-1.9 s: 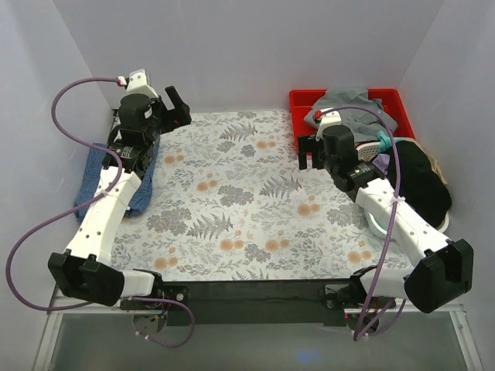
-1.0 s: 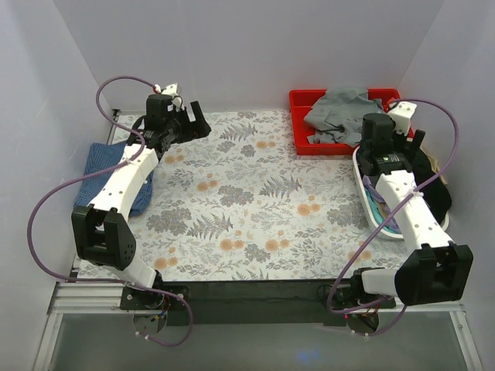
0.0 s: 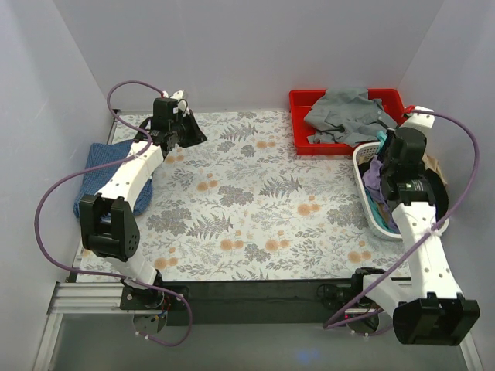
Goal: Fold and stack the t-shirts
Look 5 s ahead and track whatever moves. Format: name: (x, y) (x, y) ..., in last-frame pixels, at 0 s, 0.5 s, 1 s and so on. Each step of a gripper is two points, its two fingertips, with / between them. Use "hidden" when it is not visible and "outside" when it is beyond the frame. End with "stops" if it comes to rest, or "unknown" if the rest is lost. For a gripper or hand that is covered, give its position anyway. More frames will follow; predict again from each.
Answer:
black floral-print t-shirt: (416, 182) (377, 179) (316, 194) (255, 208) (217, 217) stops
purple t-shirt: (386, 190) (389, 205) (365, 212) (341, 220) (326, 224) (329, 213) (336, 192) (356, 184) (377, 193) stops
robot's left gripper: (206, 138)/(206, 138) (208, 137)/(208, 137) (201, 140)/(210, 136) (172, 131)/(191, 119) (189, 140)/(207, 132) (195, 145)/(211, 137) (196, 147)/(212, 139) (198, 146)/(213, 138) (200, 144)/(215, 137) stops
robot's right gripper: (393, 143)/(393, 143) (368, 108)/(368, 108) (297, 86)/(297, 86) (221, 137)/(229, 125) (289, 196)/(314, 189) (310, 213)/(318, 211) (341, 139)/(341, 139) (403, 153)/(403, 153) (456, 175)/(456, 176) (363, 137)/(391, 143) (305, 192)/(327, 184)

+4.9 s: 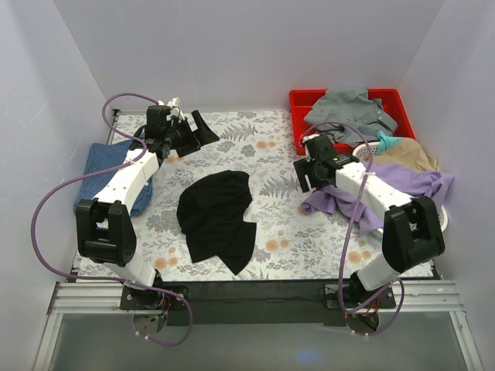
black floral-print t-shirt: (217, 217) (217, 217) (217, 217) (217, 217) (217, 217) (217, 217) (217, 217) (217, 217) (217, 217) (217, 219) (254, 179)
purple t-shirt: (378, 196) (386, 195) (391, 197) (396, 198) (400, 196) (401, 191) stops
robot's left gripper: (200, 147)/(218, 138) (200, 148)/(218, 139) (200, 148)/(218, 140) (201, 149)/(219, 140) (200, 152)/(218, 143) (183, 166)/(203, 154) (175, 183)/(194, 169) (172, 188)/(190, 172) (154, 190)/(169, 170) (155, 189)/(169, 169) (161, 184)/(175, 165)
robot's right gripper: (306, 186)/(328, 179) (322, 207)/(331, 204) (347, 154)/(348, 154) (416, 176)/(416, 177) (380, 159)/(406, 171) (253, 171)/(276, 158) (217, 189)/(234, 171) (207, 205)/(223, 181) (196, 209)/(209, 183) (201, 216)/(208, 199) (262, 144)/(262, 144)

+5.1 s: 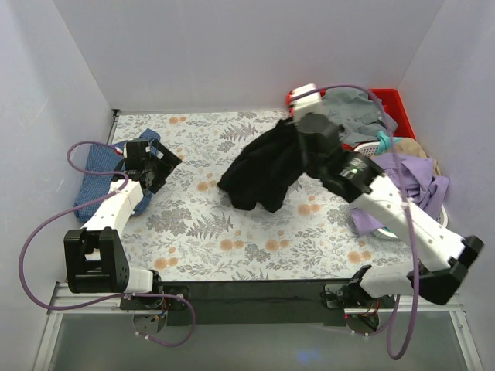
black floral-print t-shirt: (265, 167) (309, 191) (308, 189) (302, 185) (283, 187) (258, 214) (250, 222) (251, 223) (251, 223) (248, 214) (242, 203)
robot's left gripper: (166, 180)/(180, 161) (222, 178)/(236, 166) (264, 167)/(278, 157) (274, 167)/(274, 167) (204, 115)/(204, 115) (169, 168)/(169, 168) (171, 170)/(171, 170) (186, 176)/(186, 176) (187, 175)/(187, 175) (168, 170)/(168, 170) (136, 160)/(136, 160)
robot's right gripper: (307, 126)/(307, 126) (314, 160)/(314, 160) (319, 154)/(319, 154) (320, 153)/(320, 153) (330, 146)/(330, 146) (316, 170)/(328, 167) (304, 183)/(330, 174) (275, 219)/(295, 206) (267, 213)/(284, 202) (305, 175)/(305, 175) (354, 174)/(354, 174)

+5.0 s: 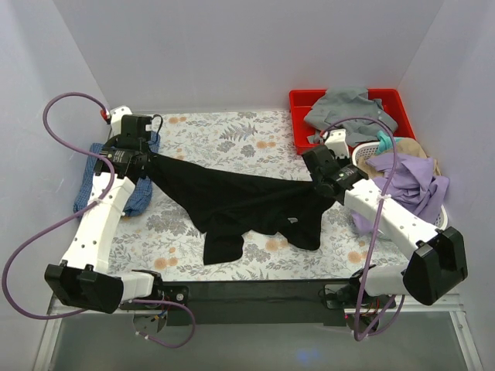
black floral-print t-shirt: (242, 202) (241, 204) (236, 184) (230, 193) (244, 218) (246, 224) stops
robot's left gripper: (138, 159)/(138, 159) (135, 168)/(135, 168) (105, 127)/(105, 127) (64, 158)/(64, 158) (162, 174)/(162, 174) (157, 163)/(173, 147) (206, 183)/(223, 179) (213, 237)/(230, 235) (204, 253)/(221, 252) (212, 242)/(228, 240) (213, 241)/(228, 239)
robot's right gripper: (352, 174)/(352, 174) (359, 171)/(359, 171) (365, 153)/(365, 153) (393, 142)/(393, 142) (321, 152)/(321, 152) (307, 150)/(307, 150) (302, 150)/(302, 150) (304, 153)/(304, 153) (304, 154)/(304, 154) stops

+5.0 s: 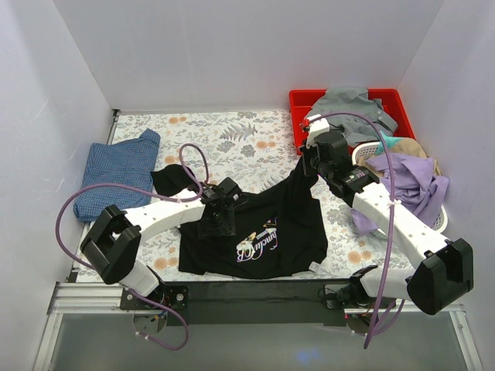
black floral-print t-shirt: (245, 224) (245, 224) (245, 213) (244, 192) (254, 192) (266, 209) (262, 217) (247, 211) (232, 205) (222, 188) (222, 188)
robot's left gripper: (212, 241)/(228, 239) (214, 245)/(220, 245) (226, 212)/(226, 212) (134, 125)/(134, 125) (109, 155)/(109, 155) (142, 172)/(142, 172) (56, 208)/(56, 208) (169, 128)/(169, 128) (164, 122)/(164, 122) (150, 114)/(150, 114) (142, 122)/(159, 113)
robot's right gripper: (304, 157)/(304, 157) (304, 157)/(304, 157) (313, 158)/(313, 158) (368, 140)/(368, 140) (416, 121)/(416, 121) (399, 113)/(399, 113) (402, 108)/(402, 108) (311, 122)/(311, 122) (277, 124)/(277, 124) (276, 106)/(276, 106) (276, 123)/(291, 119)

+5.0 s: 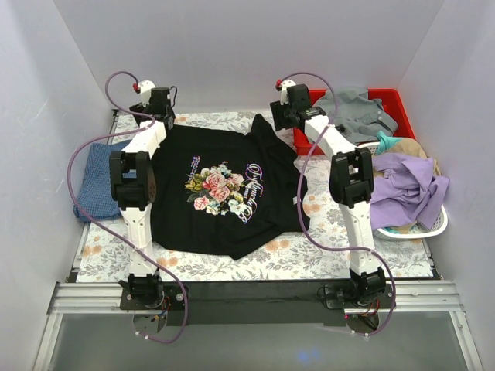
black floral-print t-shirt: (222, 188) (222, 188) (222, 188) (223, 189) (227, 195) (235, 202) (249, 210) (249, 210) (247, 217) (244, 229) (244, 229)
robot's left gripper: (141, 123)/(159, 114) (182, 139)/(201, 128) (192, 194)/(211, 185) (183, 209)/(203, 201) (186, 210)/(194, 207) (184, 234)/(192, 231) (192, 231)/(201, 226) (215, 197)/(228, 192) (197, 217)/(210, 210) (187, 248)/(199, 239) (180, 195)/(197, 185)
robot's right gripper: (275, 123)/(289, 118) (279, 157)/(290, 153) (290, 205)/(303, 203) (294, 223)/(307, 222) (308, 225)/(308, 225) (342, 236)/(342, 236) (337, 212)/(347, 215) (310, 198)/(320, 198) (293, 211)/(301, 211) (286, 207)/(292, 206) (296, 169)/(309, 166)

